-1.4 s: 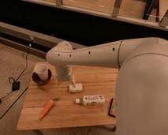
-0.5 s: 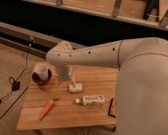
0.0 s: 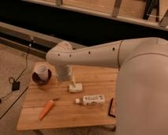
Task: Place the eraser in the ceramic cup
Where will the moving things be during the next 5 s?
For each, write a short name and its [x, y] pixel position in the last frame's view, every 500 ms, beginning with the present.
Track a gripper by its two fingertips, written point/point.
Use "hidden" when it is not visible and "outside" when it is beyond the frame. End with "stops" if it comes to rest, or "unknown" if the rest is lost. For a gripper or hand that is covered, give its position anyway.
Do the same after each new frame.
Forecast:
robot's right gripper: [59, 88]/[75, 86] [59, 88]/[75, 86] [59, 88]/[75, 86] [59, 88]/[75, 86] [61, 90]/[77, 87] [63, 91]/[78, 87] [66, 89]/[79, 86] [66, 89]/[79, 86] [67, 91]/[79, 87] [70, 91]/[76, 89] [72, 88]/[73, 88]

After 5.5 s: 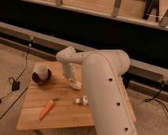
white eraser: [75, 84] [69, 79] [63, 74] [54, 69] [47, 67] [44, 67] [40, 66] [40, 68] [41, 69] [41, 70] [41, 70]
robot's right gripper: [71, 84]/[72, 84] [68, 79]/[69, 78] [60, 73]/[61, 73] [49, 68]/[50, 67] [39, 67]/[40, 66] [33, 65]/[34, 64] [36, 66]/[37, 66] [38, 69]/[39, 68] [38, 71]/[41, 70] [33, 72]/[46, 68] [32, 73]/[48, 67]

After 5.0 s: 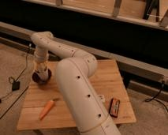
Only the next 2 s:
robot's right gripper: [32, 73]/[48, 67] [31, 72]/[47, 66] [31, 67]/[46, 61] [37, 65]/[52, 58] [43, 70]/[57, 60]

